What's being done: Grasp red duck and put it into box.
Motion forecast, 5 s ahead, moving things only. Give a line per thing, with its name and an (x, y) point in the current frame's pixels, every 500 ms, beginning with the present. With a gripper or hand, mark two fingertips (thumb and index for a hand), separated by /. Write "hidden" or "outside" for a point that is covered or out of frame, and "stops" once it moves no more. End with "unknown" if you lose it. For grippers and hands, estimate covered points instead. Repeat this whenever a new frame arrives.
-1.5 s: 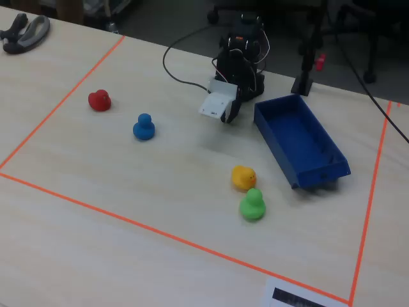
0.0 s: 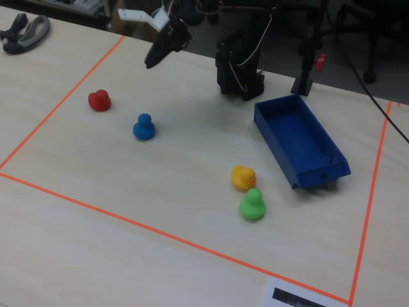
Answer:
red duck: (100, 100) (100, 100) (100, 100) (100, 100) (100, 100) (100, 100) (100, 100) (97, 91) (93, 78) (163, 69) (293, 99)
human hand: outside outside outside outside outside (394, 110)/(397, 116) (388, 117)/(391, 124) outside outside outside outside
gripper: (146, 67)/(146, 69) (106, 37)/(102, 47) (94, 43)/(89, 54) (91, 67)/(87, 79) (89, 71)/(84, 84) (86, 79)/(82, 92) (89, 88)/(85, 102) (97, 96)/(97, 105) (93, 85)/(92, 87) (189, 79)/(191, 80) (292, 102)/(296, 103)

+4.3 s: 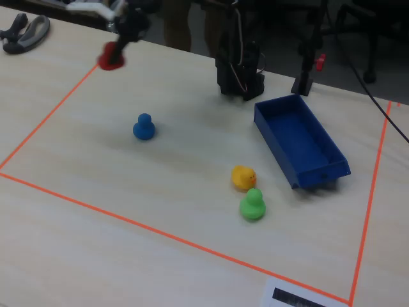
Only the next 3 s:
red duck: (111, 57) (241, 87) (295, 103) (285, 128) stops
gripper: (116, 65)/(115, 66) (276, 98)/(279, 99) (293, 106)/(297, 106) (265, 101)/(289, 103) (216, 109)/(216, 109) (216, 124)/(216, 124) (219, 121)/(220, 121)

